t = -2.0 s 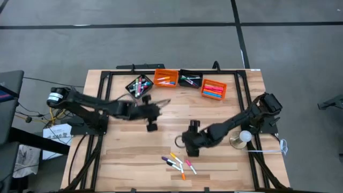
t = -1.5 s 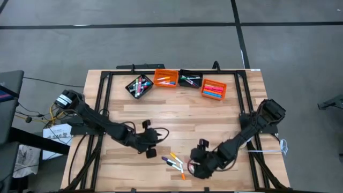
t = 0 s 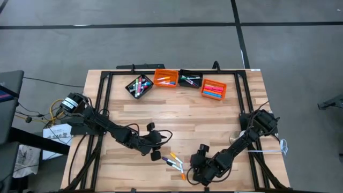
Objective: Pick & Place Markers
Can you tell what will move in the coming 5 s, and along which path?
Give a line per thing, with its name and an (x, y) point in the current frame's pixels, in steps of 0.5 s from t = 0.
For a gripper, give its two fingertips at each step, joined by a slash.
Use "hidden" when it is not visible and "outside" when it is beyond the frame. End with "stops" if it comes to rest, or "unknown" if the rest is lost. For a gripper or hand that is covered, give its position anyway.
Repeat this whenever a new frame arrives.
white marker with pink cap: hidden hidden hidden (183, 144) (183, 146) (182, 146) (181, 144) (179, 142) (177, 140) stops
robot's left gripper: (167, 138)/(168, 141) (168, 141)/(168, 145) (170, 139)/(170, 143) (175, 140)/(174, 144) (175, 137)/(174, 141) (181, 136)/(179, 144) (182, 138)/(180, 146) (182, 140)/(180, 147) (182, 139)/(181, 146) stops
robot's right gripper: (192, 163)/(194, 155) (191, 155)/(192, 154) (187, 143)/(187, 142) (179, 141)/(179, 140) (178, 144)/(178, 143) (177, 142)/(178, 142) (176, 140)/(176, 139) (175, 138)/(175, 137) (172, 137)/(172, 136) stops

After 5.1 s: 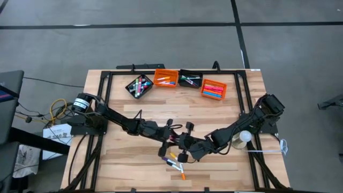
white marker with pink cap: (176, 140) (176, 141) (176, 143) (176, 149) (176, 149) (176, 149) (177, 148) (176, 141) (175, 130) (172, 112) (168, 87)
robot's left gripper: (183, 139)/(182, 145) (182, 141)/(182, 143) (182, 141)/(182, 142) (180, 138)/(180, 138) (176, 138)/(174, 142) (180, 145)/(178, 149) (177, 146)/(175, 150) (177, 145)/(176, 148) (178, 139)/(177, 140) (171, 111)/(171, 112) (163, 77)/(163, 78)
robot's right gripper: (171, 138)/(171, 137) (171, 139)/(171, 137) (176, 142)/(177, 139) (183, 142)/(183, 138) (189, 142)/(190, 138) (190, 143)/(191, 139) (191, 144)/(192, 140) (191, 143)/(192, 140) (188, 136)/(189, 133) (184, 129)/(185, 125) (182, 111)/(182, 108)

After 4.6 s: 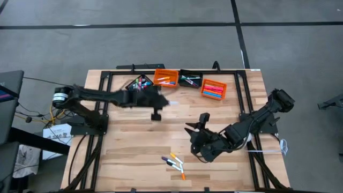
white marker with pink cap: (170, 103) (167, 83) (167, 73) (164, 78) stops
white marker with yellow cap: (176, 158) (176, 158) (176, 158) (176, 158) (176, 158) (176, 158) (176, 158) (176, 158) (176, 154) (177, 133) (182, 104)
robot's left gripper: (169, 102)/(169, 103) (163, 75)/(163, 76) (166, 74)/(166, 76) (165, 72)/(165, 75) (162, 102)/(163, 106) (158, 145)/(158, 149) (159, 155)/(159, 159) (159, 155)/(159, 159) (159, 154)/(159, 158) (160, 143)/(161, 147) (161, 138)/(161, 142)
robot's right gripper: (185, 127)/(186, 123) (180, 108)/(180, 104) (179, 98)/(180, 95) (178, 99)/(179, 96) (177, 132)/(177, 128) (172, 149)/(173, 146) (173, 161)/(174, 155) (175, 158)/(177, 152) (176, 148)/(176, 148) (175, 135)/(175, 134) (186, 99)/(186, 98)

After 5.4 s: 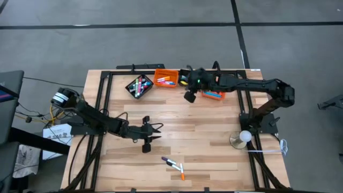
white marker with yellow cap: (187, 84) (172, 77) (169, 77) (166, 78) stops
robot's left gripper: (161, 133)/(161, 136) (155, 115)/(156, 118) (155, 111)/(155, 114) (155, 111)/(156, 114) (156, 119)/(156, 122) (158, 123)/(158, 126) (159, 130)/(159, 133) (161, 144)/(160, 147) (166, 159)/(164, 163) (166, 155)/(165, 161) (166, 154)/(165, 158)
robot's right gripper: (186, 86)/(186, 85) (170, 76)/(170, 76) (165, 74)/(165, 73) (164, 80)/(166, 74) (165, 94)/(167, 87) (172, 124)/(173, 115) (176, 135)/(178, 128) (173, 152)/(173, 146) (178, 159)/(178, 153) stops

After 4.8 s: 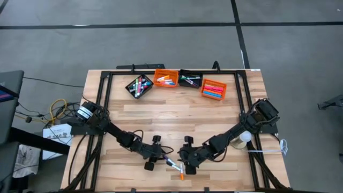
white marker with purple cap: (169, 160) (171, 153) (167, 131) (163, 109) (160, 91) stops
robot's left gripper: (166, 154)/(165, 159) (167, 152)/(167, 153) (165, 137)/(165, 138) (158, 92)/(158, 92) (156, 82)/(156, 82) (159, 95)/(159, 97) (151, 104)/(151, 106) (147, 114)/(148, 116) (148, 114)/(148, 116) (147, 116)/(147, 118) (148, 108)/(149, 113)
robot's right gripper: (178, 160)/(178, 154) (178, 159)/(178, 154) (176, 152)/(176, 148) (176, 141)/(177, 137) (173, 127)/(174, 123) (173, 98)/(174, 95) (168, 94)/(169, 92) (164, 94)/(165, 91) (165, 92)/(166, 89) (164, 94)/(164, 91) (167, 96)/(167, 93)

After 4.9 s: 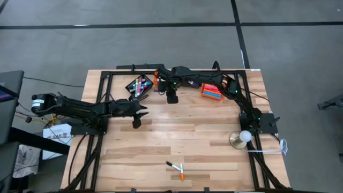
robot's right gripper: (168, 96)/(168, 93) (167, 97)/(166, 95) (164, 93)/(163, 90) (161, 94)/(160, 91) (143, 82)/(144, 79) (158, 89)/(160, 87) (159, 92)/(161, 90) (160, 90)/(162, 88) (159, 92)/(161, 90) stops

